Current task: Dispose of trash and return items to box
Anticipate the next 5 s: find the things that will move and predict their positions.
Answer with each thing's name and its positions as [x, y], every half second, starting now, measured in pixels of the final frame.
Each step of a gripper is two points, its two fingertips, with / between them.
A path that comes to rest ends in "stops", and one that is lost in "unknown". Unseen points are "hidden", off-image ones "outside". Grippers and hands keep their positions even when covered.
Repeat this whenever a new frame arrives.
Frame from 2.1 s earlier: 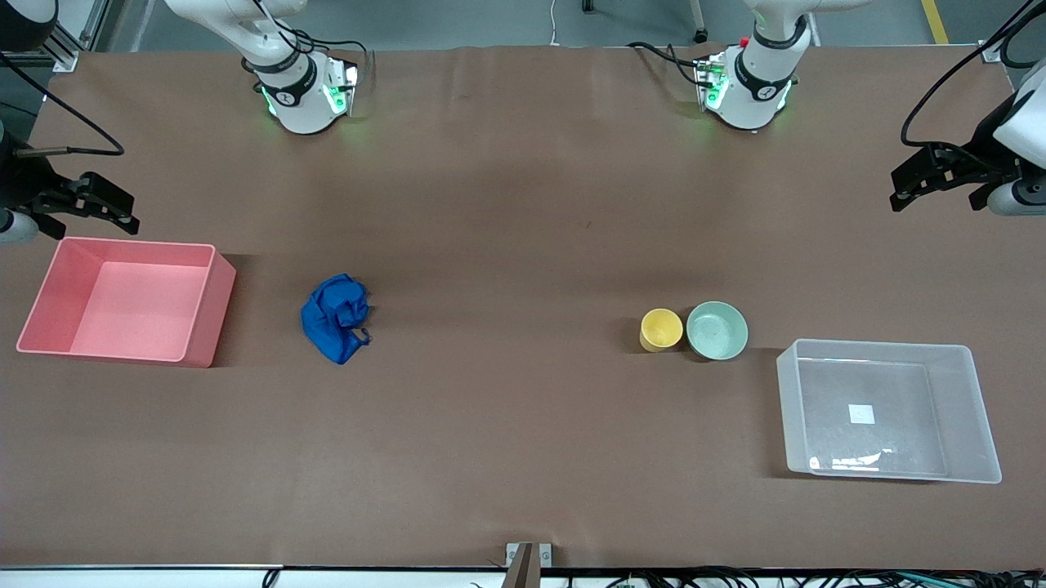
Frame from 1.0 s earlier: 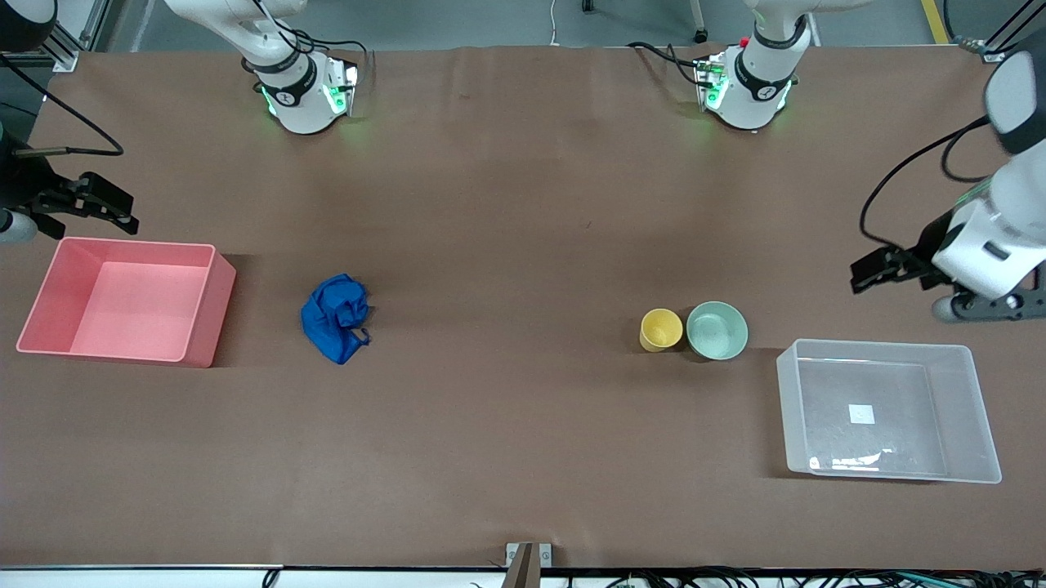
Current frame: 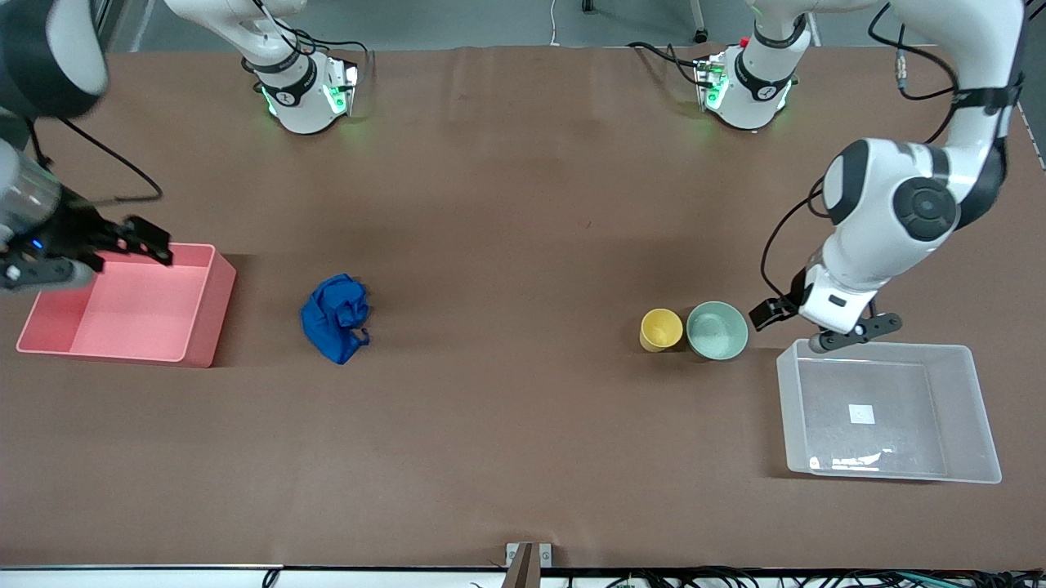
blue crumpled cloth: [335, 319] [335, 319] [335, 319] [335, 319] [335, 319] [332, 317] [293, 303] [219, 288] [199, 302] [179, 316] [170, 323]
green bowl: [716, 330] [716, 330] [716, 332] [746, 343] [821, 362] [862, 387] [849, 393] stops
robot's left gripper: [757, 328]/[801, 314] [728, 333]/[765, 322] [730, 332]/[746, 327] [749, 335]/[750, 335] [845, 354]/[847, 354] [896, 388]/[897, 388] [871, 394]/[881, 392] [862, 388]/[902, 378] [761, 341]/[802, 320] [678, 329]/[709, 307] [656, 327]/[679, 311]
robot's right gripper: [107, 268]/[170, 262] [189, 329]/[241, 322] [254, 348]/[300, 338] [288, 346]/[331, 334] [304, 339]/[341, 329] [313, 337]/[320, 335] [282, 310]/[285, 309] [152, 278]/[155, 277] [110, 295]/[116, 294] [73, 314]/[117, 309] [17, 302]/[80, 297]

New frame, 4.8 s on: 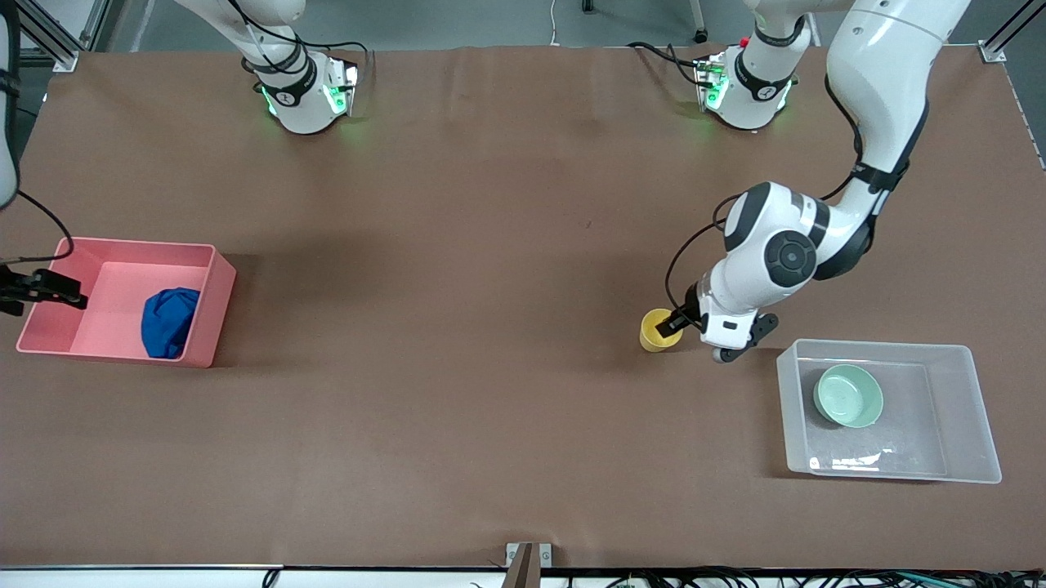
yellow cup: [660, 330] [660, 330] [700, 348] [821, 363] [873, 373] [876, 381] [870, 388] [863, 395] stops
robot's left gripper: [661, 329]/[687, 309] [660, 327]/[672, 318] [709, 339]/[709, 339] [840, 361]/[841, 360] [899, 369]/[900, 368] [887, 389]/[888, 389] [874, 394]/[879, 392] [871, 403]/[906, 393] [910, 377]/[965, 367] [920, 319]/[987, 312] [896, 265]/[967, 261]
robot's right gripper: [22, 309]/[81, 303] [28, 273]/[93, 268] [34, 219]/[101, 215] [59, 197]/[127, 191] [47, 202]/[117, 197] [46, 222]/[116, 216] stops

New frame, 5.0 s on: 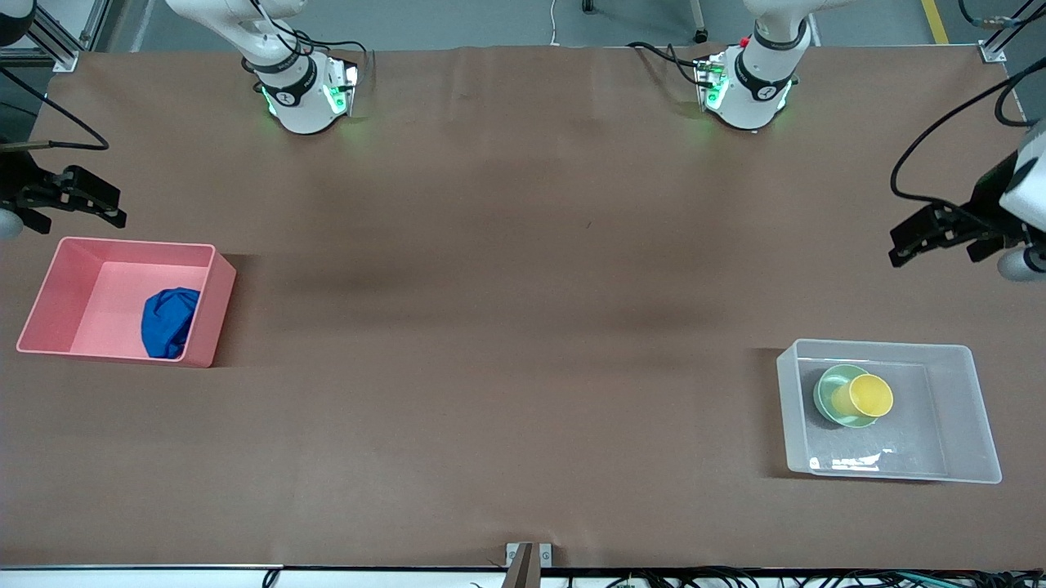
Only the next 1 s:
robot's left gripper: [896, 261]/[967, 256] [908, 220]/[981, 217] [908, 217]/[981, 214]

